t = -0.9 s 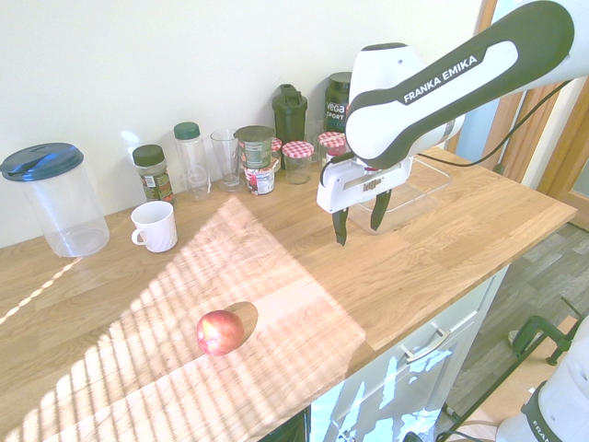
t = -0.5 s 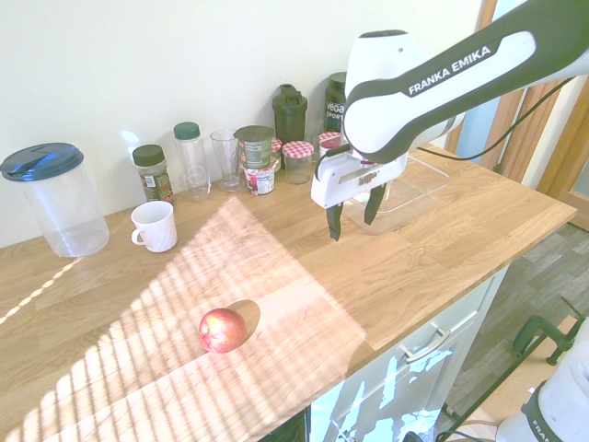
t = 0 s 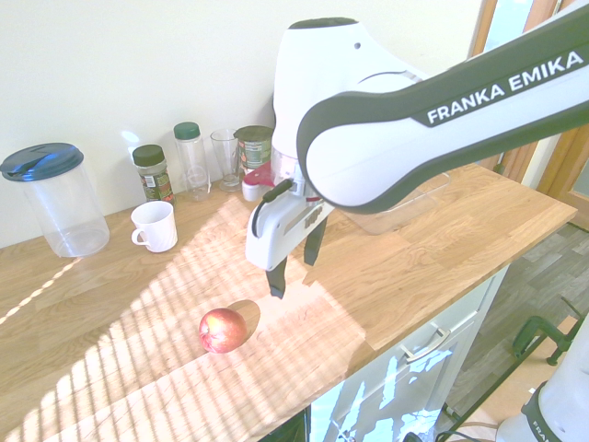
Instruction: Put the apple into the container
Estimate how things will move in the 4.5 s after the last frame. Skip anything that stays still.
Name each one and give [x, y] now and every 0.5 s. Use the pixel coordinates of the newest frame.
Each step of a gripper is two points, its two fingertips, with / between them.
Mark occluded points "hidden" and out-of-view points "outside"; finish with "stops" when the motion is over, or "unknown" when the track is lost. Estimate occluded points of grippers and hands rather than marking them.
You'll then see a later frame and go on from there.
red apple: [223, 331] [223, 331] [223, 331] [221, 327] [215, 308] [239, 238] [346, 150] [392, 178] [390, 196] [389, 198]
robot gripper: [278, 297]/[308, 264] [225, 341]/[257, 302] [213, 355]/[241, 313] [207, 358]/[235, 316] [200, 337]/[228, 297] [222, 264]/[253, 230] [329, 167]/[364, 149] [376, 193]/[406, 178] [375, 210]/[403, 195] [375, 211]/[402, 197]

